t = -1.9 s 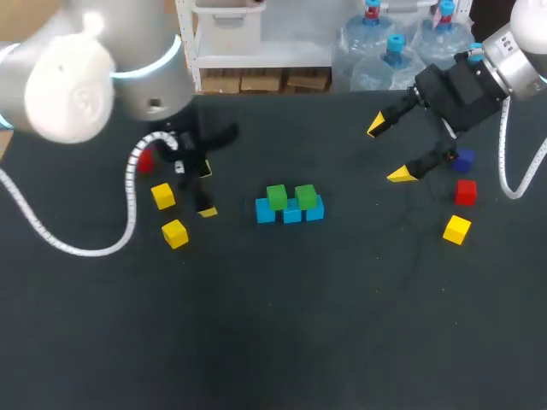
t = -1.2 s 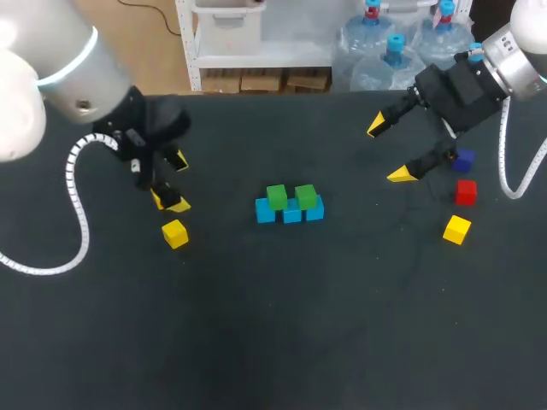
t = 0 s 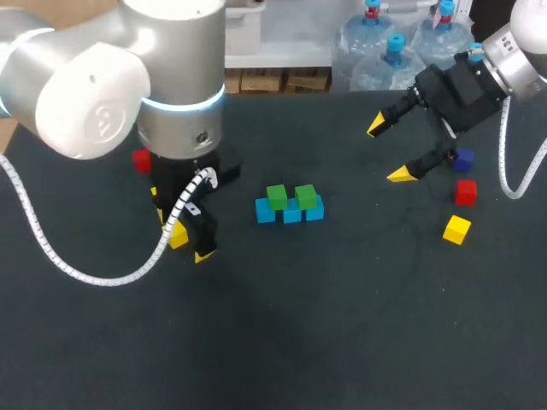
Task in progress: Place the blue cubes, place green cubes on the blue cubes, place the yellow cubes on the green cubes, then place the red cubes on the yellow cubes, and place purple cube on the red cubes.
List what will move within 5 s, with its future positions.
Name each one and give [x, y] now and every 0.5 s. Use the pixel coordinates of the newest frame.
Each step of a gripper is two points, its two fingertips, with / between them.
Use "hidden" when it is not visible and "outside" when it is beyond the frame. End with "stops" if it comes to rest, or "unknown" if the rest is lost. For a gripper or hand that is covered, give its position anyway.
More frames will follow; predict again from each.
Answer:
yellow cube: [175, 234] [175, 234] [175, 234] [175, 234] [175, 234] [175, 234] [175, 234] [174, 234] [188, 222] [224, 189] [265, 174]
robot's left gripper: [168, 221]/[198, 257] [161, 223]/[189, 257] [169, 221]/[196, 254] [166, 225]/[196, 257] [162, 220]/[190, 253] [164, 215]/[189, 248] [161, 221]/[186, 252] [167, 230]/[181, 248] [179, 230]/[186, 241] [219, 172]/[222, 186] [265, 165]/[269, 179]

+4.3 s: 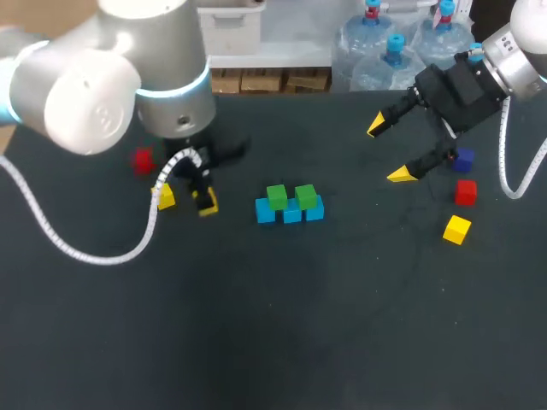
yellow cube: [205, 201] [253, 172] [282, 178] [296, 187] [299, 190] [299, 192] [298, 193] [298, 194] [298, 192] [296, 190] [294, 189]
robot's left gripper: [201, 197]/[205, 210] [249, 167]/[253, 181] [277, 173]/[282, 187] [292, 182]/[296, 196] [296, 185]/[300, 199] [295, 187]/[299, 202] [295, 189]/[298, 204] [295, 189]/[299, 203] [296, 188]/[299, 202] [293, 186]/[297, 200] [292, 183]/[295, 197]

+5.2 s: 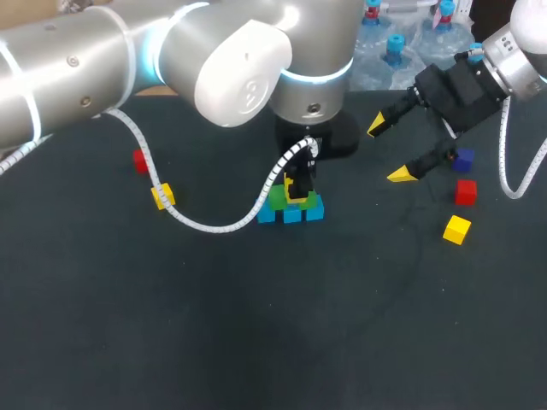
robot's left gripper: [292, 184]/[295, 198] [292, 183]/[294, 197] [290, 182]/[293, 196] [289, 180]/[292, 194] [289, 180]/[292, 193] [289, 179]/[292, 193] [288, 177]/[292, 195] [281, 154]/[289, 193] [228, 149]/[235, 187] [183, 163]/[189, 197] [190, 160]/[197, 191]

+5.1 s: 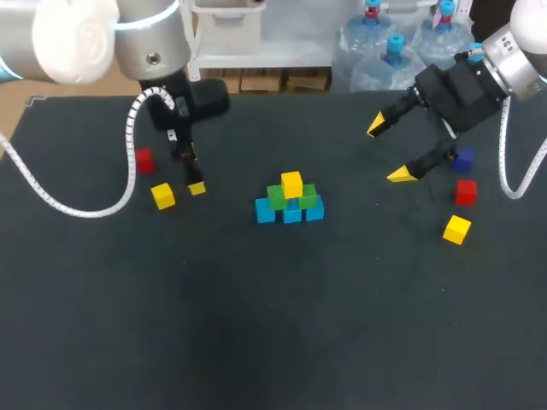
robot's left gripper: [190, 159]/[197, 190] [181, 162]/[192, 191] [157, 188]/[181, 212] [171, 182]/[191, 210] [166, 187]/[186, 215] [161, 194]/[179, 221] [164, 192]/[182, 219] [162, 175]/[178, 205] [159, 179]/[171, 207] [152, 189]/[165, 216] [157, 190]/[170, 217]

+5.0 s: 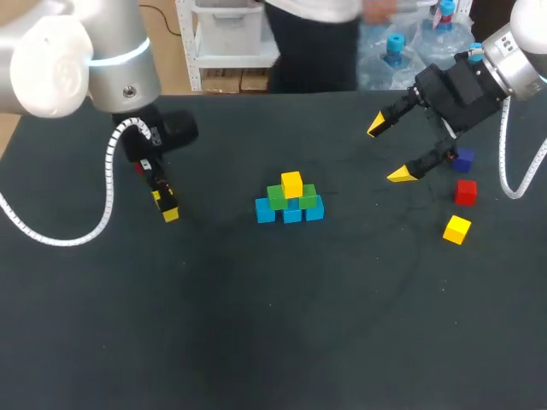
robot's left gripper: [157, 190]/[170, 217] [159, 193]/[174, 219] [159, 193]/[174, 220] [160, 192]/[175, 220] [157, 186]/[172, 214] [156, 186]/[171, 214] [161, 184]/[176, 211] [158, 186]/[173, 214] [162, 190]/[177, 217] [162, 181]/[177, 210] [158, 181]/[172, 207]

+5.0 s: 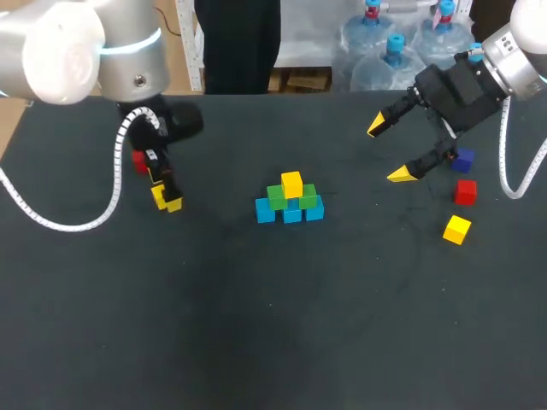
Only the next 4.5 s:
robot's left gripper: [158, 181]/[172, 207] [149, 185]/[163, 210] [150, 189]/[165, 217] [153, 192]/[168, 220] [160, 190]/[176, 218] [159, 195]/[175, 222] [179, 199]/[188, 229] [152, 199]/[173, 226] [146, 211]/[185, 225] [159, 201]/[205, 214]

